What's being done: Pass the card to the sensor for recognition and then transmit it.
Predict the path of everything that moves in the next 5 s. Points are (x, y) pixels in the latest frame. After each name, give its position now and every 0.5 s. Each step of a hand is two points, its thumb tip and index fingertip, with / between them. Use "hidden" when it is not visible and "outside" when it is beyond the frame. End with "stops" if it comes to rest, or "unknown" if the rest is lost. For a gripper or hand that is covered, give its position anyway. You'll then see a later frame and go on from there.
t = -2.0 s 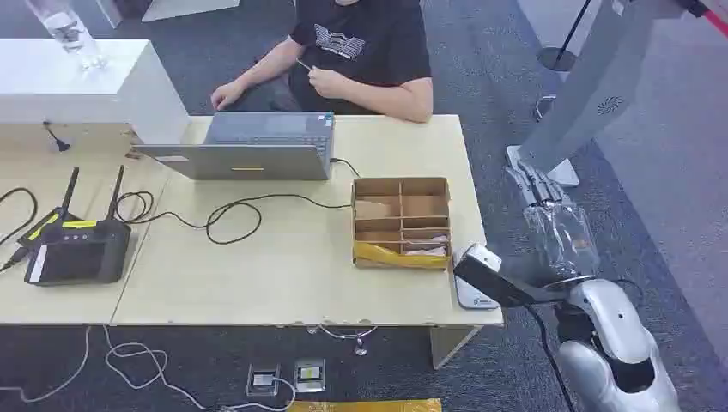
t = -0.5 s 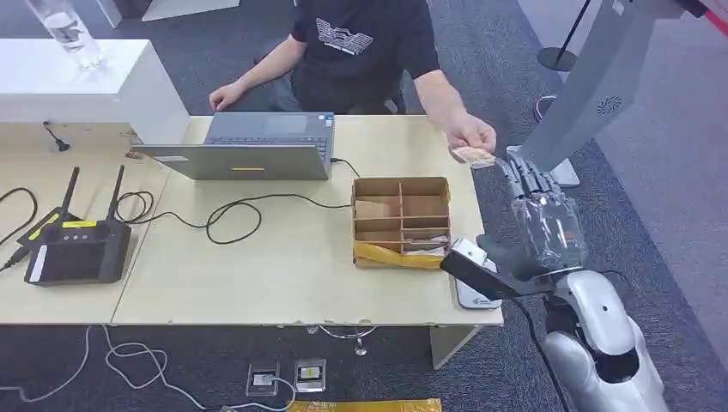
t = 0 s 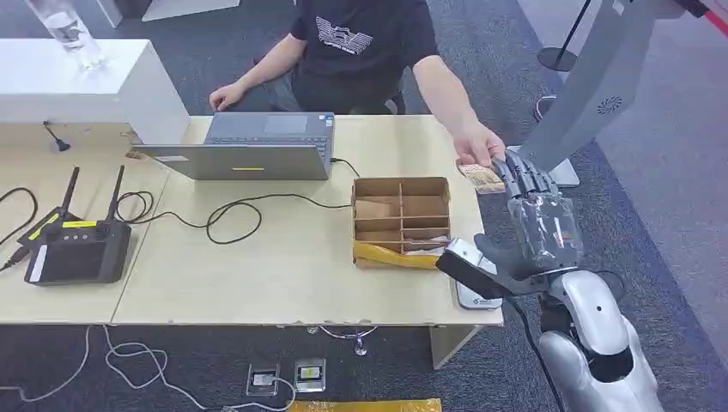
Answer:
beige card: (482, 179) (479, 182) (478, 190) (478, 203) (478, 202) (483, 208) (505, 225) (498, 247) (474, 255) (461, 269) (464, 269)
human hand on the right: (483, 166)/(499, 162) (482, 168)/(499, 164) (483, 175)/(497, 171) (481, 183)/(493, 180) (483, 156)/(491, 156) (362, 97)/(363, 110) (356, 129)/(357, 139) (350, 127)/(355, 137) stops
robot hand: (478, 237)/(495, 159) (473, 223)/(490, 148) (468, 221)/(482, 147) (469, 211)/(476, 160) (478, 207)/(473, 189) (487, 212)/(477, 203) (512, 229)/(500, 220) (502, 250)/(491, 242) (478, 261)/(468, 252) (466, 273)/(457, 265) (469, 273)/(460, 265)

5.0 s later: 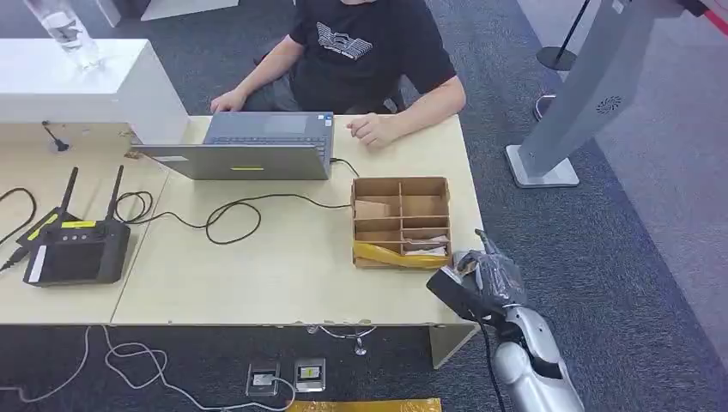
beige card: (464, 269) (466, 261) (484, 238) (491, 211) (480, 203) (457, 210) (455, 216) (470, 225) (488, 235) (506, 245) (502, 253)
robot hand: (469, 273)/(460, 265) (470, 265)/(461, 257) (489, 243)/(480, 234) (496, 214)/(487, 205) (484, 208)/(474, 198) (462, 215)/(452, 205) (460, 220)/(450, 211) (476, 228)/(467, 219) (495, 237)/(487, 228) (515, 246)/(507, 238) (509, 256)/(500, 248)

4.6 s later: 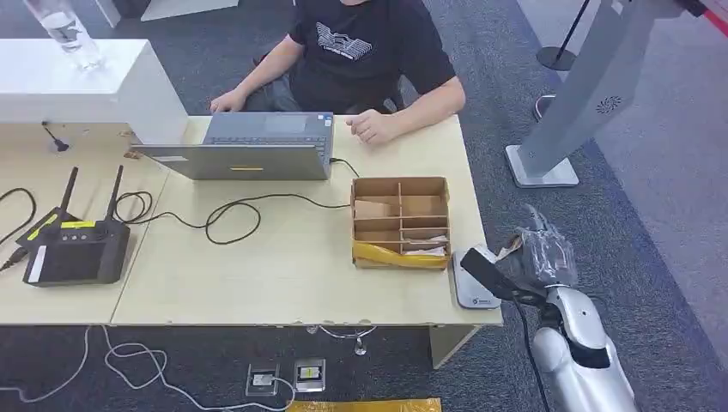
beige card: (510, 247) (499, 255) (489, 261) (480, 264) (482, 263) (495, 259) (514, 258) (514, 254) (508, 208) (489, 155) (446, 164)
human hand on the right: (347, 122)/(353, 133) (347, 122)/(353, 133) (347, 122)/(353, 133) (347, 122)/(353, 132) (347, 120)/(352, 132) (348, 118)/(352, 130) (350, 110)/(356, 123) (358, 106)/(363, 120) (391, 107)/(409, 133) (427, 113)/(460, 151) (407, 132)/(425, 155)
robot hand: (519, 248)/(511, 240) (506, 258)/(497, 250) (493, 266)/(484, 258) (483, 269)/(474, 261) (486, 268)/(477, 260) (500, 264)/(489, 256) (518, 263)/(507, 255) (517, 258)/(507, 251) (511, 213)/(501, 205) (492, 161)/(483, 150) (453, 171)/(443, 159)

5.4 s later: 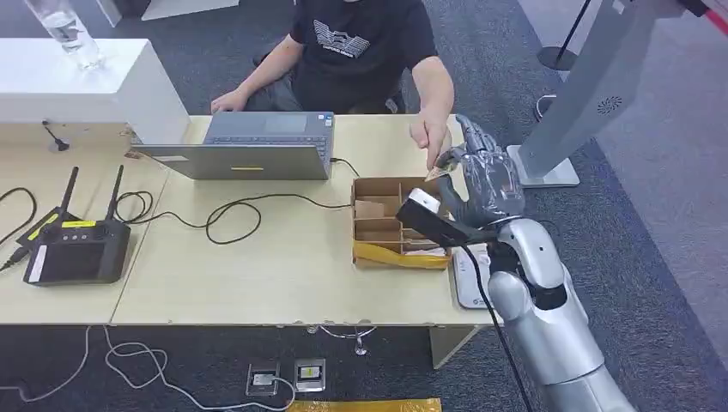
beige card: (441, 170) (410, 150) (392, 142) (385, 142) stops
human hand on the right: (422, 143)/(430, 167) (398, 143)/(403, 158) (382, 145)/(384, 156) (375, 145)/(376, 158) (375, 145)/(375, 156) stops
robot hand: (445, 176)/(440, 164) (441, 208)/(444, 148) (444, 239)/(453, 167) (446, 259)/(459, 193) (442, 264)/(454, 196) (437, 265)/(449, 198) (432, 263)/(444, 199) (424, 259)/(436, 199) (417, 256)/(431, 198) (412, 254)/(425, 200) (412, 252)/(421, 207)

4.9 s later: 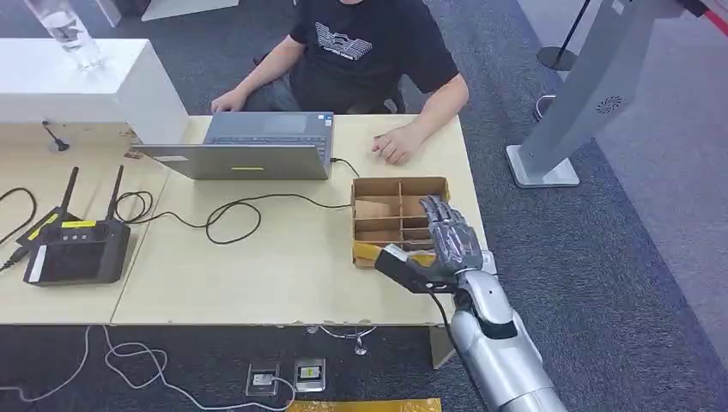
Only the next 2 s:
robot hand: (409, 253)/(421, 201) (420, 247)/(422, 230) (425, 245)/(424, 233) (431, 234)/(429, 223) (445, 193)/(441, 181)

